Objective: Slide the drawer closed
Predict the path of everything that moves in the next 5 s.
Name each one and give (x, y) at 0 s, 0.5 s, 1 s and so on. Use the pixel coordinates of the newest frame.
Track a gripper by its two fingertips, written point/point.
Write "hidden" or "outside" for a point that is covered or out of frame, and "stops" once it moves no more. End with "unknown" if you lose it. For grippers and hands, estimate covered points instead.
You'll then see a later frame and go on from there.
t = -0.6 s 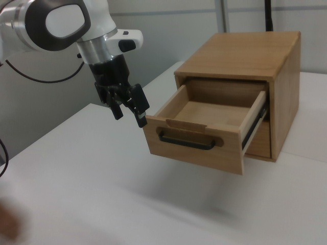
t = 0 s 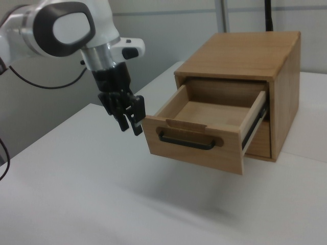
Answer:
wooden drawer with black handle: (206, 125) (206, 125) (208, 122) (218, 110) (222, 103) (227, 95) stops
gripper: (139, 132)/(126, 129) (149, 146)/(149, 146) (164, 146)/(164, 146) (183, 125)/(183, 125) (204, 102)/(204, 102) (207, 101)/(207, 101) (194, 98)/(194, 98) (140, 111)/(140, 111) (135, 120)/(135, 119) (142, 124)/(136, 122) (149, 124)/(130, 119)

